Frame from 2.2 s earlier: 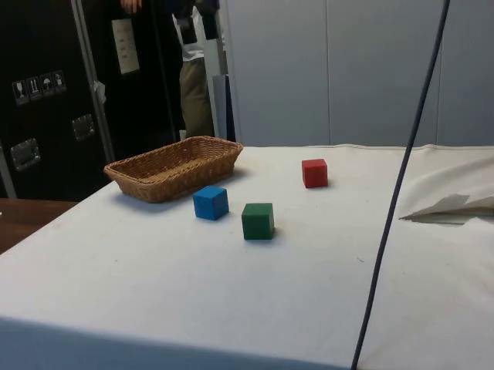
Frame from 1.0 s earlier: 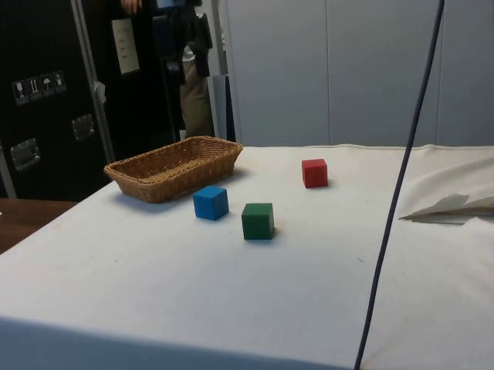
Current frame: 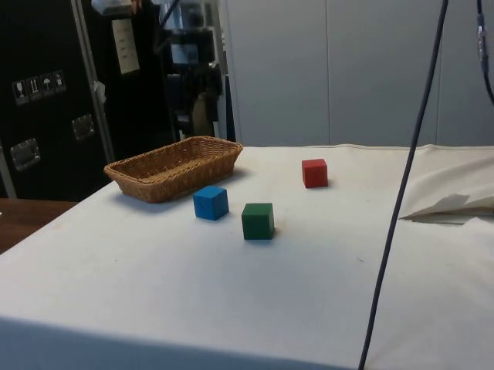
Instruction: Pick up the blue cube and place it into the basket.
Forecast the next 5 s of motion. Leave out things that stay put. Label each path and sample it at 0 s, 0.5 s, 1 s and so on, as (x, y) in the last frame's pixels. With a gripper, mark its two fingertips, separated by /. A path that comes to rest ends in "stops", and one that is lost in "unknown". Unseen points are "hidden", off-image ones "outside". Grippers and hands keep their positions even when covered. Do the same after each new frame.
blue cube: (211, 203) (211, 203) (211, 203) (211, 203) (211, 203) (211, 203) (210, 202) (207, 194) (203, 169) (203, 157) (203, 144)
robot gripper: (187, 133)/(212, 121) (196, 156)/(219, 143) (189, 170)/(211, 154) (190, 182)/(212, 166) (192, 198)/(215, 181) (196, 210)/(218, 192) (199, 214)/(218, 196) (197, 206)/(215, 190) (192, 181)/(211, 166) (192, 169)/(212, 155) (192, 155)/(211, 143)

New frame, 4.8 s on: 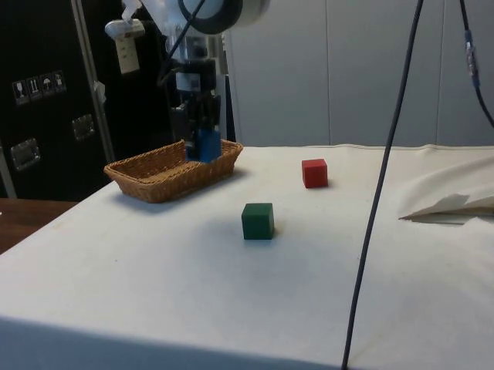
blue cube: (204, 146) (201, 142) (195, 133) (185, 128) (177, 127) (179, 133) (184, 143) (184, 150) (184, 153) (184, 157) (184, 159)
robot gripper: (193, 157)/(212, 144) (190, 153)/(209, 140) (184, 144)/(205, 133) (173, 138)/(195, 128) (165, 136)/(186, 127) (168, 142)/(188, 133) (174, 152)/(193, 142) (174, 159)/(193, 148) (174, 161)/(194, 149) (174, 162)/(195, 150) (172, 164)/(196, 151)

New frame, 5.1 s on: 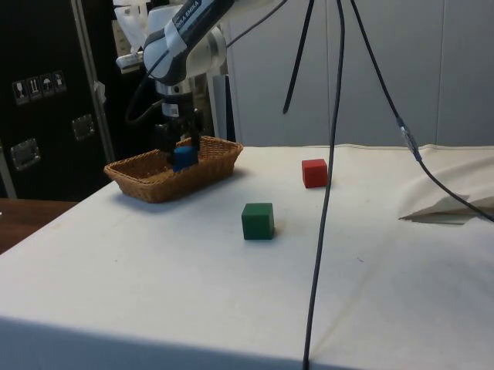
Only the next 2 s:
robot gripper: (171, 164)/(197, 150) (163, 149)/(190, 138) (149, 133)/(179, 125) (138, 112)/(170, 105) (134, 89)/(165, 83)

